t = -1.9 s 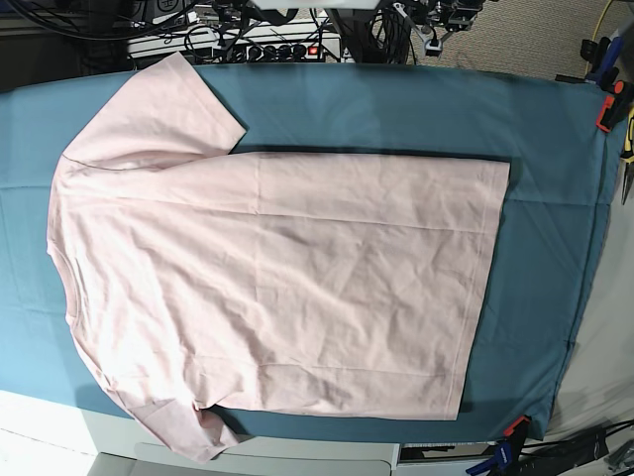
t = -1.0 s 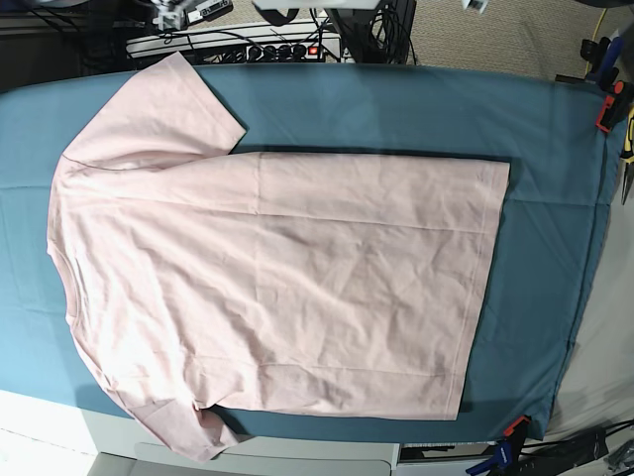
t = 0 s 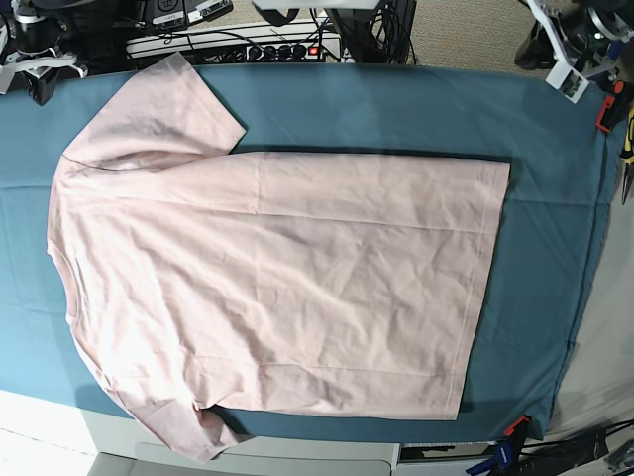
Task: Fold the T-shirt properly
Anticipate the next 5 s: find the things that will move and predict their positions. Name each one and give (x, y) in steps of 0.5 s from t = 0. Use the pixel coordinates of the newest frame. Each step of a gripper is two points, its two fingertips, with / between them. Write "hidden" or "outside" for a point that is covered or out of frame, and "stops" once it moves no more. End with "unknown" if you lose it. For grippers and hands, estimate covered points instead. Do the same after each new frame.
robot's left gripper: (520, 68)/(519, 67) (491, 78)/(489, 77) (497, 92)/(488, 83) (499, 95)/(490, 86) (499, 95)/(490, 86) (499, 107)/(490, 97) (553, 171)/(544, 168) (515, 165)/(500, 164) (505, 182)/(485, 180) (512, 188)/(491, 186) (511, 189)/(490, 189)
robot's right gripper: (53, 92)/(53, 91) (90, 93)/(90, 92) (125, 106)/(123, 98) (116, 93)/(111, 82) (136, 103)/(131, 94) (140, 96)/(139, 95) stops

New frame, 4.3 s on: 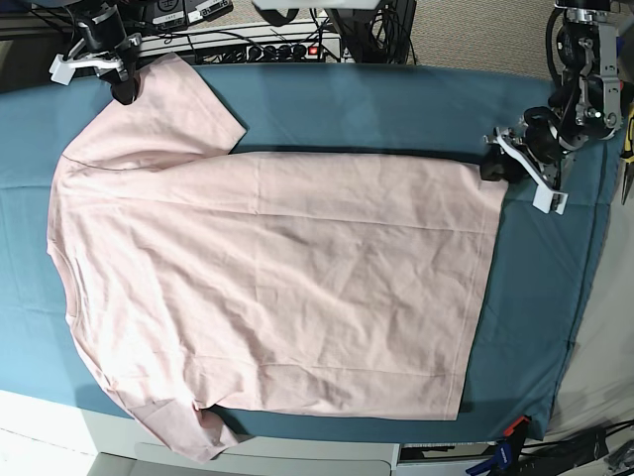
pale pink T-shirt: (262, 270) (262, 270) (262, 270) (262, 264) (262, 259) (263, 249) (263, 229) (262, 215) (264, 207) (266, 196) (266, 185)
robot's left gripper: (507, 185)/(488, 182) (512, 189)/(491, 188) (504, 186)/(501, 186) (500, 180)/(497, 180) (497, 167)/(494, 166) (500, 140)/(497, 140) (499, 102)/(496, 101) (496, 80)/(493, 79) (506, 88)/(503, 87) (515, 69)/(512, 68) (506, 45)/(503, 44)
robot's right gripper: (141, 95)/(140, 94) (141, 95)/(140, 94) (143, 93)/(142, 93) (145, 89)/(145, 89) (132, 77)/(131, 77) (99, 55)/(99, 55) (103, 29)/(102, 29) (102, 15)/(101, 15) (85, 11)/(85, 11) (89, 2)/(88, 2) outside

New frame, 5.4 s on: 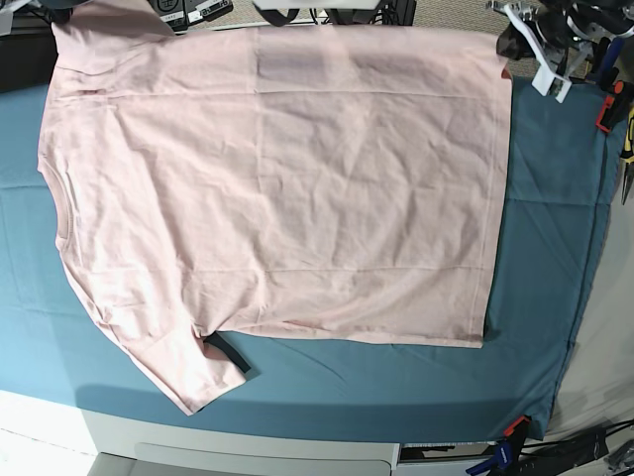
pale pink T-shirt: (265, 182) (260, 201) (256, 217) (258, 223) (259, 229) (260, 234) stops
robot's left gripper: (505, 58)/(502, 57) (507, 115)/(504, 113) (511, 160)/(508, 159) (491, 176)/(488, 174) (516, 188)/(512, 187) (519, 190)/(516, 189) (519, 190)/(516, 189) (541, 193)/(514, 185) (517, 181)/(492, 170) (475, 147)/(454, 128) (474, 139)/(453, 121)
robot's right gripper: (72, 8)/(71, 8) (91, 94)/(90, 94) (116, 175)/(115, 174) (112, 184)/(111, 184) (115, 209)/(114, 209) (107, 219)/(106, 219) (87, 228)/(86, 228) (94, 223)/(72, 214) (46, 161)/(31, 147) (62, 153)/(54, 137) (66, 155)/(61, 141)

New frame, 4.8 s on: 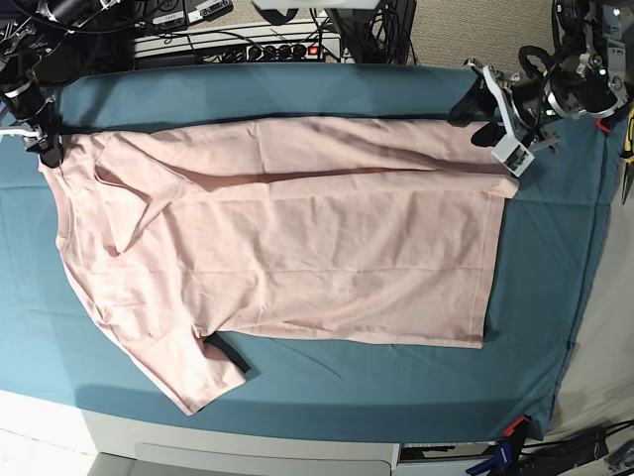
pale pink T-shirt: (261, 237) (261, 237) (261, 237) (265, 229) (270, 221) (271, 212) (270, 202) stops
robot's left gripper: (473, 142)/(452, 123) (507, 152)/(483, 142) (524, 143)/(503, 141) (509, 140)/(492, 139) (515, 138)/(513, 137) (521, 113)/(519, 113) (519, 98)/(517, 98) (518, 97)/(516, 97) (549, 105)/(532, 101) (607, 180)/(589, 175) (555, 296)/(537, 291)
robot's right gripper: (67, 158)/(61, 142) (69, 146)/(68, 144) (69, 146)/(69, 144) (70, 146)/(69, 144) (69, 132)/(69, 131) (68, 106)/(67, 105) (69, 101)/(68, 99) (70, 100)/(69, 99) (56, 106)/(47, 96) (1, 177)/outside (93, 254)/(76, 249)

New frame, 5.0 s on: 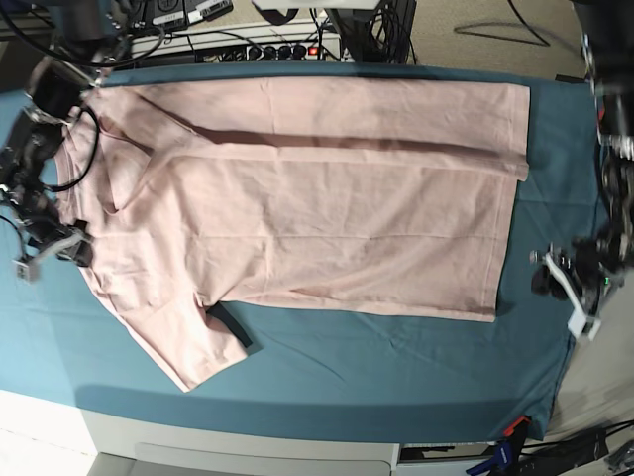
robot's left gripper: (555, 296)/(537, 291) (535, 320)/(521, 325) (515, 297)/(502, 302) (497, 301)/(483, 306) (492, 305)/(479, 309) (488, 309)/(486, 310) (487, 310)/(486, 311) (484, 310)/(483, 311) stops
robot's right gripper: (93, 254)/(76, 249) (121, 262)/(103, 258) (121, 261)/(104, 257) (122, 261)/(104, 257) (122, 261)/(104, 257) (121, 263)/(103, 259) (94, 269)/(70, 260) (86, 283)/(67, 269) (103, 278)/(86, 263) (115, 285)/(102, 274) (108, 278)/(107, 277)

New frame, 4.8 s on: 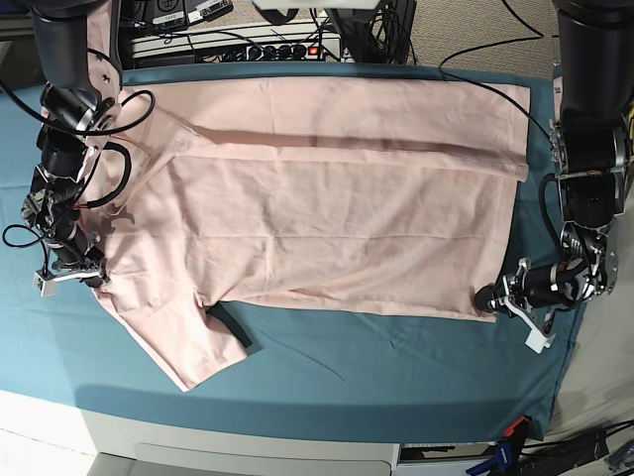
pale pink T-shirt: (270, 202) (268, 202) (270, 201) (271, 190) (272, 180) (275, 166) (278, 155) stops
robot's left gripper: (482, 310)/(481, 311) (466, 314)/(465, 315) (496, 305)/(495, 305) (507, 274)/(506, 274) (508, 246)/(508, 246) (525, 234)/(524, 234) (527, 208)/(526, 209) (518, 216)/(518, 216) (521, 192)/(520, 191) (536, 178)/(535, 177) (536, 170)/(526, 165)
robot's right gripper: (108, 278)/(107, 277) (109, 288)/(108, 287) (105, 269)/(104, 269) (100, 251)/(99, 251) (93, 222)/(92, 222) (83, 187)/(82, 187) (71, 165)/(71, 165) (71, 165)/(70, 165) (75, 164)/(74, 164) (70, 165)/(69, 165) (73, 160)/(62, 156)

